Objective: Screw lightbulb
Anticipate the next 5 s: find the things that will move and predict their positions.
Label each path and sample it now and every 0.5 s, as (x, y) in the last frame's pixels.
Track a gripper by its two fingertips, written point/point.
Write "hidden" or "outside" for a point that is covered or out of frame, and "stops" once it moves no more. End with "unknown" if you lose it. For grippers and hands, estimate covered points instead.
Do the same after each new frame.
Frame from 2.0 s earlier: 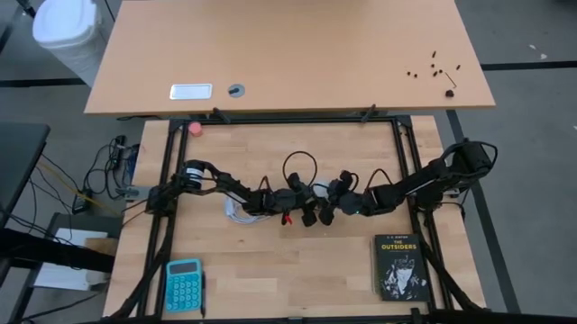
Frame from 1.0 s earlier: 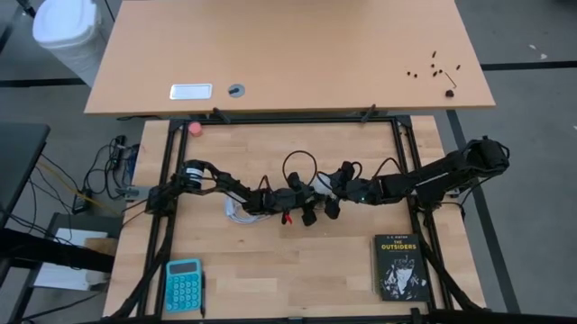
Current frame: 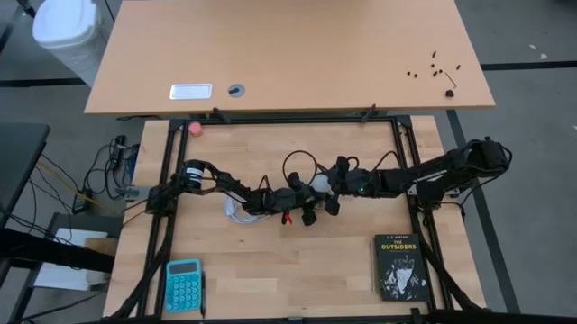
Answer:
robot's right gripper: (312, 191)/(317, 175) (312, 193)/(314, 177) (312, 192)/(314, 178) (312, 191)/(315, 177) (313, 189)/(319, 176) (314, 187)/(322, 175) (311, 197)/(317, 180) (310, 195)/(316, 178) (310, 194)/(314, 177) (311, 201)/(311, 182) (314, 203)/(310, 184)

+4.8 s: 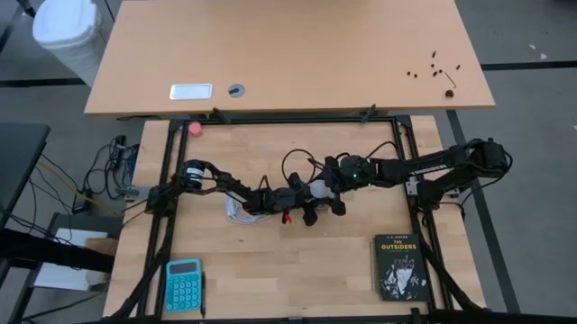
robot's left gripper: (321, 190)/(325, 198) (324, 196)/(326, 205) (325, 203)/(327, 212) (325, 204)/(327, 213) (325, 204)/(327, 213) (325, 204)/(327, 213) (325, 204)/(326, 213) (325, 204)/(326, 213) (325, 201)/(327, 210) (324, 195)/(327, 204) (323, 190)/(327, 199)
robot's right gripper: (313, 201)/(311, 182) (317, 207)/(310, 188) (320, 209)/(312, 192) (317, 210)/(309, 194) (318, 210)/(310, 195) (318, 208)/(311, 196) (318, 208)/(311, 196) (318, 208)/(311, 195) (318, 206)/(313, 193) (316, 200)/(314, 187) (313, 194)/(315, 183)

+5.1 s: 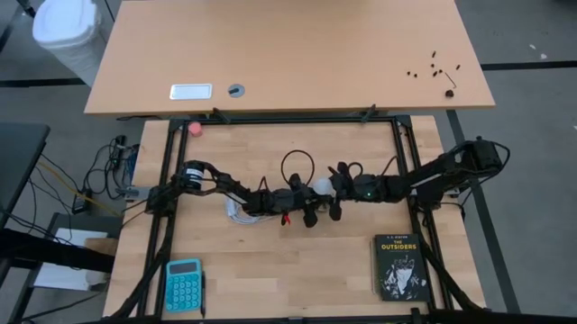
robot's right gripper: (313, 194)/(315, 183) (312, 199)/(315, 188) (315, 198)/(317, 182) (318, 199)/(320, 183) (321, 205)/(318, 187) (315, 211)/(309, 191) (315, 210)/(308, 191) (314, 207)/(309, 193) (314, 206)/(309, 194) stops

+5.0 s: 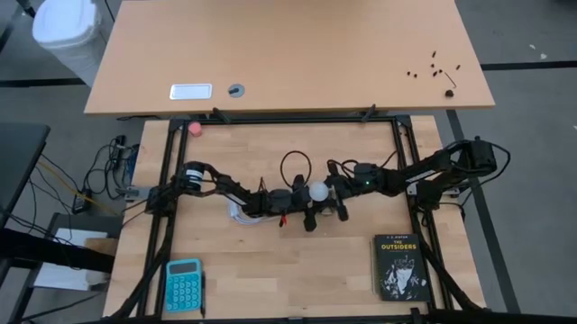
white light bulb: (318, 192) (317, 192) (317, 192) (318, 193) (320, 205) (321, 211) (321, 212) (322, 211) (324, 211) (327, 211) (328, 207)
round lamp socket with cord: (323, 207) (322, 207) (322, 207) (322, 209) (322, 220) (322, 227) (322, 228) (322, 227) (322, 226) (322, 225) (322, 220)
robot's left gripper: (327, 194)/(330, 203) (327, 194)/(330, 203) (325, 194)/(328, 203) (324, 196)/(327, 205) (327, 209)/(328, 218) (327, 216)/(326, 226) (327, 218)/(326, 228) (327, 217)/(327, 226) (327, 215)/(327, 225) (327, 215)/(327, 224) (327, 208)/(327, 218)
robot's right gripper: (313, 202)/(311, 191) (311, 201)/(312, 190) (314, 204)/(315, 187) (314, 203)/(317, 185) (317, 217)/(315, 199) (317, 222)/(316, 203) (317, 222)/(316, 204) (317, 220)/(316, 205) (320, 220)/(320, 207) (322, 220)/(322, 207) (322, 216)/(324, 203)

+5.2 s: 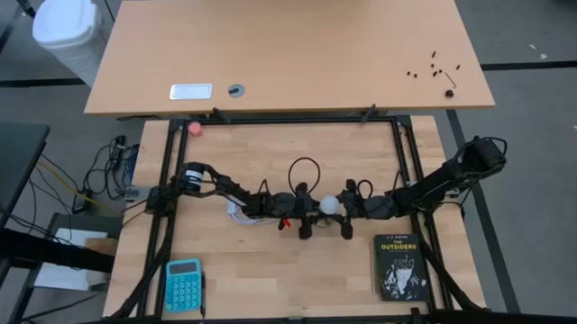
white light bulb: (328, 205) (327, 199) (326, 193) (321, 192) (319, 192) (319, 194) (320, 195) hidden hidden hidden hidden
robot's left gripper: (326, 206)/(328, 216) (325, 200)/(327, 209) (324, 197)/(327, 205) (322, 193)/(326, 201) (322, 194)/(326, 203) (322, 195)/(326, 203) (322, 195)/(326, 204) (323, 197)/(326, 206) (324, 200)/(326, 208) (325, 203)/(327, 212) (325, 205)/(327, 214)
robot's right gripper: (322, 214)/(324, 201) (320, 209)/(323, 197) (319, 201)/(324, 191) (318, 198)/(323, 188) (318, 205)/(322, 193) (327, 208)/(331, 195) (329, 207)/(332, 191) (325, 207)/(326, 186) (327, 209)/(321, 189) (330, 212)/(319, 194) (328, 211)/(315, 195)

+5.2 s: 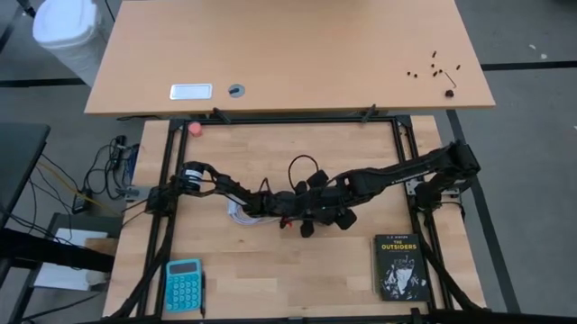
robot's right gripper: (328, 212)/(316, 195) (328, 214)/(317, 198) (327, 213)/(317, 200) (328, 212)/(319, 199) (330, 213)/(323, 198) (328, 216)/(324, 200) (327, 211)/(325, 197) (328, 211)/(326, 196) (326, 208)/(324, 193) (324, 205)/(326, 190) (319, 201)/(326, 189)

